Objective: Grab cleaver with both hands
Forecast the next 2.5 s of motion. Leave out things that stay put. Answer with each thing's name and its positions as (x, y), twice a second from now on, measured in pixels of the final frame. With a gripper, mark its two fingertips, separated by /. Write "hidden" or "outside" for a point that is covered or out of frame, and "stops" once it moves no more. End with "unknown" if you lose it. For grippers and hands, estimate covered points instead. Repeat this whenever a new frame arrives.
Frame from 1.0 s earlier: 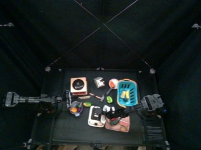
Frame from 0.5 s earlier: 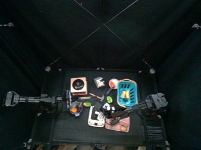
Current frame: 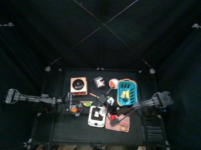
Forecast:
toy cleaver with wooden handle: (85, 102) (91, 108) (93, 109) (95, 109) stops
robot's left gripper: (81, 102)/(81, 104) (86, 107)/(86, 109) (88, 109)/(87, 111) (89, 109)/(88, 111) (89, 108)/(89, 110) (90, 107)/(89, 109)
robot's right gripper: (96, 107)/(101, 101) (103, 110)/(106, 103) (105, 114)/(106, 106) (104, 114)/(105, 106) (103, 114)/(104, 107) (103, 112)/(103, 108)

